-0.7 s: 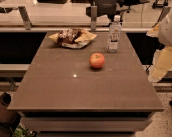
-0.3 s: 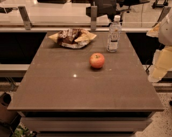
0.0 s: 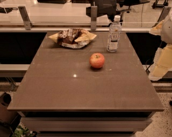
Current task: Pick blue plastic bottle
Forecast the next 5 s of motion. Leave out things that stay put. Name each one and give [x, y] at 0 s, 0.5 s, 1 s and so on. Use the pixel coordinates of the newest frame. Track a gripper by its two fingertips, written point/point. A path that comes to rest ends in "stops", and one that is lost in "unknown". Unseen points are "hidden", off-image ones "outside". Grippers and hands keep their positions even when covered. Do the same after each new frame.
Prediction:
robot gripper: [153, 78]/[150, 32] [151, 67]/[160, 23] [146, 59]/[160, 18] [137, 55]/[154, 18] [129, 55]/[146, 23] [127, 51]/[145, 22] [125, 46]/[142, 20] [121, 41]/[137, 18] [116, 39]/[133, 18] [112, 38]/[129, 19] [110, 39]/[127, 21]

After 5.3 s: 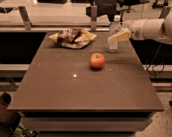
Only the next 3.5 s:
clear plastic bottle with white cap: [114, 35] [114, 35] [112, 35] [111, 36] [110, 36] [112, 30] [113, 24] [114, 20]
robot gripper: [109, 40]/[126, 23] [109, 38]/[120, 26] [109, 36]/[114, 29] [109, 36]/[114, 29] [109, 36]/[113, 29] [110, 30]/[115, 24] [111, 25]/[116, 18] [112, 21]/[117, 15]

